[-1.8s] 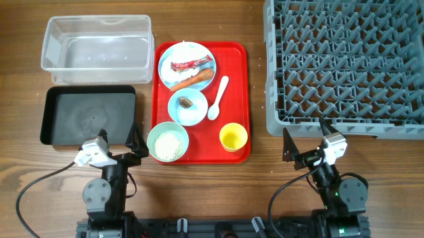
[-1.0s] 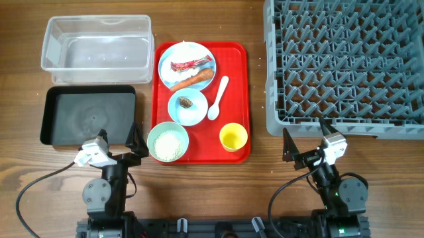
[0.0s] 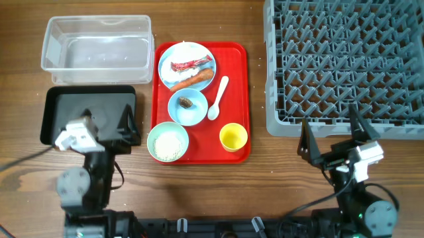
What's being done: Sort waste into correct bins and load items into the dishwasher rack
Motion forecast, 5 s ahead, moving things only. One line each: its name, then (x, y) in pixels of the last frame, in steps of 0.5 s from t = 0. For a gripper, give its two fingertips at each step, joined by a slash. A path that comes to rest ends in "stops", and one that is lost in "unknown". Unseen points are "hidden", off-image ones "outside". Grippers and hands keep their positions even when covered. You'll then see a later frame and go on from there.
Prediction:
light blue bowl: (187, 107) (187, 107) (187, 107) (186, 107) (178, 103) (135, 98) (75, 97) (74, 89) (109, 77) (165, 100) (175, 105)
brown food scrap: (185, 102) (185, 102) (185, 102) hidden hidden (128, 101) hidden (76, 108) (68, 121) stops
robot's left gripper: (90, 109)/(127, 105) (118, 67)/(154, 65) (190, 96)/(213, 99) (203, 110)/(205, 110) (204, 102)/(204, 102) (139, 92)/(139, 92) (76, 84)/(76, 84) (67, 78)/(67, 78) (111, 67)/(111, 67) (193, 105)/(193, 105) (181, 110)/(194, 114)
robot's right gripper: (305, 117)/(349, 104) (298, 73)/(338, 66) (283, 74)/(315, 72) stops

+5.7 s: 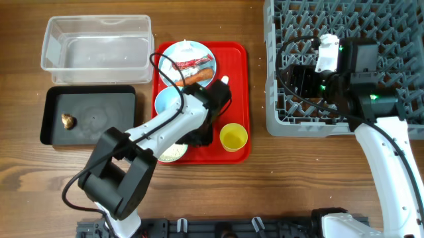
mint green bowl: (168, 141) (166, 138) (152, 129) (101, 102) (98, 95) (101, 90) (104, 87) (106, 88) (109, 91) (171, 124) (182, 138)
white rice: (168, 145) (167, 142) (153, 133) (101, 105) (97, 107) (103, 115) (107, 121) stops
robot's left gripper: (182, 141)/(196, 143) (184, 148)/(184, 148) (173, 126)/(173, 126) (103, 87)/(103, 87) (102, 88)/(102, 88) (103, 86)/(103, 86) (92, 77)/(92, 77) (94, 78)/(94, 78) (96, 79)/(96, 79) (185, 123)/(185, 123) (201, 140)/(201, 140)

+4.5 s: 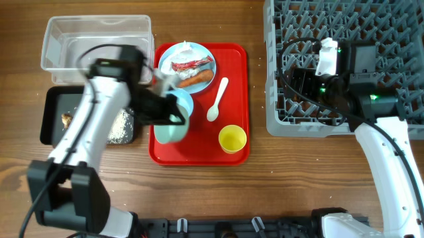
mint green bowl: (171, 124) (182, 138) (178, 143) stops
yellow cup: (233, 139) (233, 139) (233, 139) (233, 139) (233, 139) (228, 117) (220, 79) (216, 59) (215, 57) (211, 60) (266, 74)
robot's left gripper: (185, 123)/(185, 123) (201, 140)/(201, 140) (189, 148)/(202, 150) (198, 122)/(221, 126) (209, 120)/(228, 127) (221, 130)/(225, 132) (209, 90)/(209, 90) (204, 53)/(204, 53) (204, 54)/(204, 54) (204, 54)/(204, 54) (184, 60)/(196, 55)
robot's right gripper: (282, 79)/(311, 81) (281, 78)/(311, 80) (280, 77)/(312, 80) (280, 77)/(312, 79) (280, 76)/(312, 79) (280, 76)/(312, 78) (277, 73)/(308, 75) (246, 51)/(260, 33) (218, 72)/(225, 53) (217, 72)/(222, 58) (269, 62)/(280, 66)

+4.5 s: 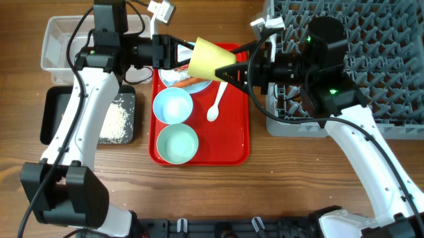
light blue bowl: (173, 106) (173, 106) (173, 106) (173, 106) (173, 106) (173, 106) (173, 106) (173, 106) (173, 106) (173, 106) (176, 93)
yellow cup: (211, 60) (266, 74) (321, 88) (313, 102) (307, 110) (307, 110) (307, 110) (307, 110) hidden (307, 110) (307, 110)
robot's left gripper: (204, 54)/(204, 54) (184, 60)/(196, 55) (163, 62)/(181, 57) (160, 65)/(179, 59) (159, 73)/(178, 68) (141, 106)/(160, 102) (146, 102)/(158, 99) (150, 106)/(158, 104) (150, 106)/(158, 104) (149, 107)/(159, 105) (143, 90)/(154, 88)
robot's right gripper: (217, 72)/(222, 58) (269, 62)/(280, 66) (316, 87)/(340, 95) (307, 100)/(329, 106) (287, 75)/(319, 83) (229, 71)/(260, 69) (227, 71)/(256, 72) (226, 70)/(255, 71) (205, 76)/(231, 76) (184, 107)/(196, 107) (190, 105)/(190, 105)

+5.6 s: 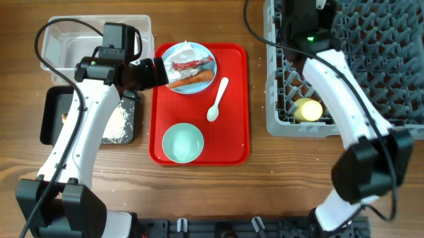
light blue bowl: hidden (311, 12) (296, 23) (290, 29) stops
mint green bowl: (183, 143) (183, 143) (183, 143) (183, 143) (183, 143) (183, 143) hidden (320, 48) (316, 55) (301, 65) hidden
robot's left gripper: (132, 83)/(164, 74) (132, 83)/(164, 74) (132, 83)/(164, 74) (132, 83)/(164, 75) (89, 94)/(114, 71) stops
robot's right gripper: outside (319, 5)/(319, 5) (289, 18)/(314, 6) (248, 35)/(275, 21) (188, 135)/(208, 131) (200, 138)/(201, 138) (332, 59)/(333, 59) (329, 49)/(329, 49) (324, 55)/(324, 55) (283, 74)/(300, 65) (252, 62)/(284, 48)

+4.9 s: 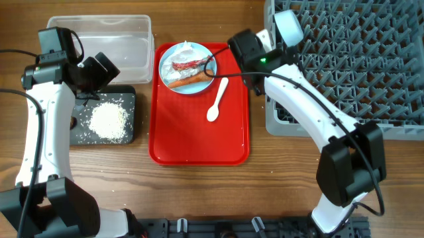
red wrapper: (191, 64) (191, 64) (191, 64) (191, 64) hidden hidden hidden hidden (123, 51) stops
crumpled white napkin: (181, 69) (181, 69) (181, 69) (181, 69) (181, 69) hidden hidden (133, 49) hidden (135, 49) (135, 49)
white paper napkin: (184, 59) (184, 59) (184, 59) (184, 59) (184, 59) (183, 59) (182, 59) (182, 59) (182, 60) (171, 47) (147, 7)
robot's left gripper: (90, 94)/(115, 71) (111, 82)/(136, 66) (156, 35)/(189, 42) (176, 59)/(201, 71) (190, 67)/(191, 67) (186, 26)/(186, 26) (103, 24)/(120, 22) (121, 23)/(129, 23) (172, 49)/(195, 59) (187, 64)/(187, 64) (139, 23)/(141, 23)
robot's right gripper: (265, 71)/(295, 57) (215, 59)/(246, 45) (268, 39)/(302, 35) (269, 43)/(303, 38) (269, 44)/(303, 40) (270, 46)/(305, 42) (270, 46)/(305, 42) (270, 48)/(304, 44) stops

